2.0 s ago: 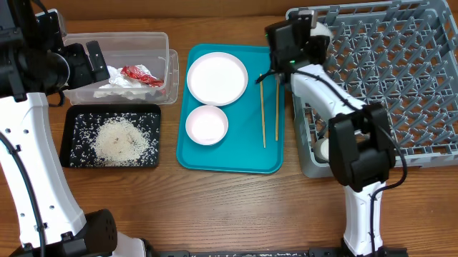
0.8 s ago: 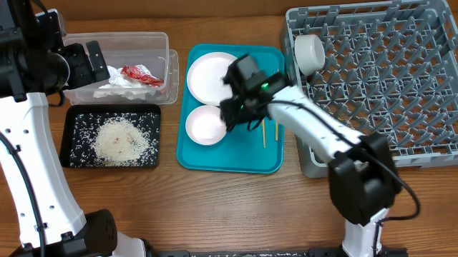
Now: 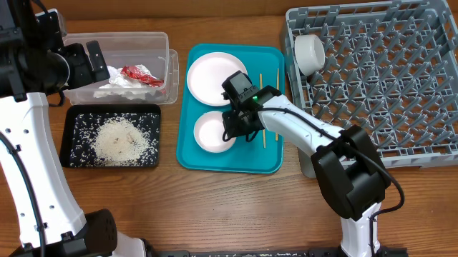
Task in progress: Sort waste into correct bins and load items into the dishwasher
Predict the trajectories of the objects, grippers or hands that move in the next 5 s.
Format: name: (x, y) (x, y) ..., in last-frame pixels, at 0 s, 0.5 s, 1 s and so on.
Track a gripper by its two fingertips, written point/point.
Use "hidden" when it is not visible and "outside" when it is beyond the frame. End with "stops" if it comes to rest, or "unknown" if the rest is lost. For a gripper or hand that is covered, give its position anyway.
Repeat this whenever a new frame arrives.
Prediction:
small pink bowl: (215, 131) (263, 81) (340, 49) (339, 64) (339, 68) (339, 72) (326, 89) (320, 98) (319, 100) stops
pink plate: (217, 79) (217, 79) (217, 79) (217, 79) (217, 79) (217, 79) (217, 79) (218, 80) (220, 81) (222, 83) (225, 85)
robot's right gripper: (235, 130)/(235, 130) (300, 79)/(300, 79) (362, 67)/(362, 67) (352, 71)/(352, 71) (352, 78)/(352, 78) (352, 80)/(352, 80) (316, 86)/(337, 86) (250, 73)/(285, 69) (221, 76)/(245, 76) (233, 92)/(245, 93) (241, 94)/(253, 95)

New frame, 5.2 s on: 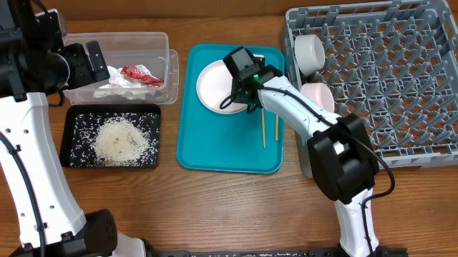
pink plate: (226, 86) (226, 86) (226, 86) (226, 88) (226, 89) (248, 58) (313, 14) (364, 22) (357, 35) (352, 44) (351, 47)
robot's right gripper: (245, 93)/(257, 95) (251, 95)/(259, 97) (253, 96)/(257, 97) (253, 100)/(258, 101) (257, 98)/(257, 98) (266, 47)/(266, 47) (381, 4)/(382, 4) (396, 8)/(396, 8) (383, 21)/(383, 21) (364, 31)/(386, 24) (332, 13)/(376, 4)

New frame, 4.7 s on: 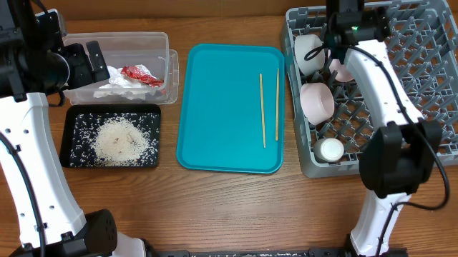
wooden chopstick: (263, 111) (263, 111) (263, 111) (263, 111) (263, 111) (263, 112) (266, 104) (293, 79) (346, 72) (365, 100) (352, 120)
robot's right gripper: (359, 29)/(389, 21) (287, 22)/(322, 8) (246, 71)/(279, 68) (242, 95)/(265, 92) (255, 103)/(268, 102) (261, 107)/(265, 107) (265, 106)/(266, 106) (292, 60)/(292, 60) (359, 61)/(359, 61) (367, 97)/(367, 97) (352, 108)/(364, 107)

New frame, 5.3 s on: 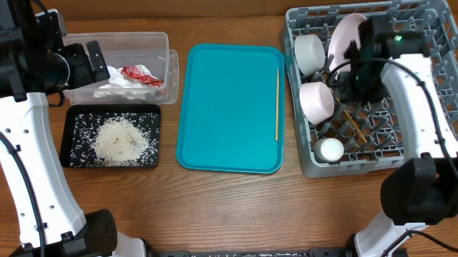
wooden chopstick: (277, 104) (277, 104) (277, 104) (277, 104) (275, 105) (269, 106) (264, 107) (267, 86) (305, 68) (344, 96) (350, 123)
robot's right gripper: (337, 96)/(356, 95) (263, 60)/(286, 56) (259, 93)/(277, 90) (267, 100)/(282, 98) (267, 104)/(282, 101) (266, 106)/(275, 104) (265, 109)/(265, 109) (259, 95)/(259, 95) (311, 56)/(311, 56) (348, 98)/(348, 98) (361, 119)/(366, 119)

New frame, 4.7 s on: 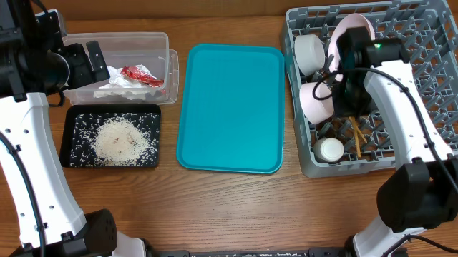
wooden chopstick: (353, 119) (349, 125) stops
robot's right gripper: (354, 115)/(355, 115) (357, 119)/(374, 117) (353, 101)/(367, 101) (307, 79)/(350, 72) (322, 98)/(371, 91) (324, 61)/(374, 55) (346, 73)/(393, 69) (337, 136)/(376, 133) (330, 146)/(367, 142) stops

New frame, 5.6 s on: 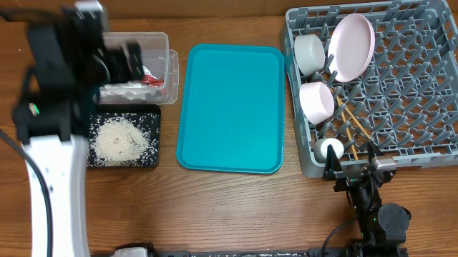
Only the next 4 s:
robot's left gripper: (95, 57)/(140, 55) (104, 110)/(148, 111) (113, 136)/(155, 137) (117, 145)/(158, 147) (121, 151)/(160, 151) stops

